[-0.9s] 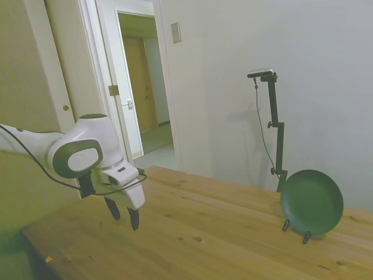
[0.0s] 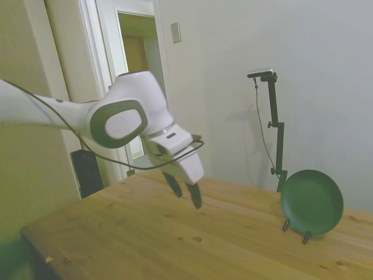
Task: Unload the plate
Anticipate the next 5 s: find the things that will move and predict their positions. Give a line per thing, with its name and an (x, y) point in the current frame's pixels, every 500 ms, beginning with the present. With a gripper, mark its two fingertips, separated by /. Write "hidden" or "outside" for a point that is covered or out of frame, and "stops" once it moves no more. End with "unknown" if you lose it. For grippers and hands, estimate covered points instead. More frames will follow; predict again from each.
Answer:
gripper: (203, 204)/(185, 194) (275, 196)/(251, 183) (322, 191)/(294, 178) (367, 172)/(336, 158) (365, 187)/(336, 173) (358, 179)/(333, 163) (338, 176)/(318, 158) (324, 184)/(307, 166) (315, 185)/(299, 167) (318, 187)/(301, 170) (322, 185)/(304, 168)

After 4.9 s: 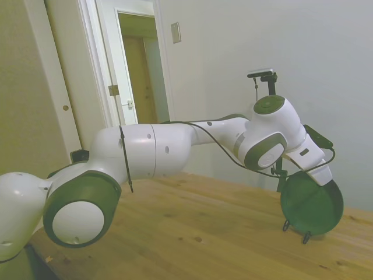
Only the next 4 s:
green plate: (312, 203) (314, 204) (324, 205) (333, 201) (332, 184) (289, 178) (265, 182) (267, 199) (270, 217)
black wire plate stand: (305, 214) (307, 215) (319, 217) (333, 216) stops
gripper: (322, 185)/(304, 168) (320, 184)/(306, 170) (316, 179)/(309, 173) (313, 176)/(313, 175) (309, 158)/(309, 158) (270, 141)/(270, 141) (239, 169)/(239, 169) (254, 195)/(254, 195) (257, 201)/(257, 201)

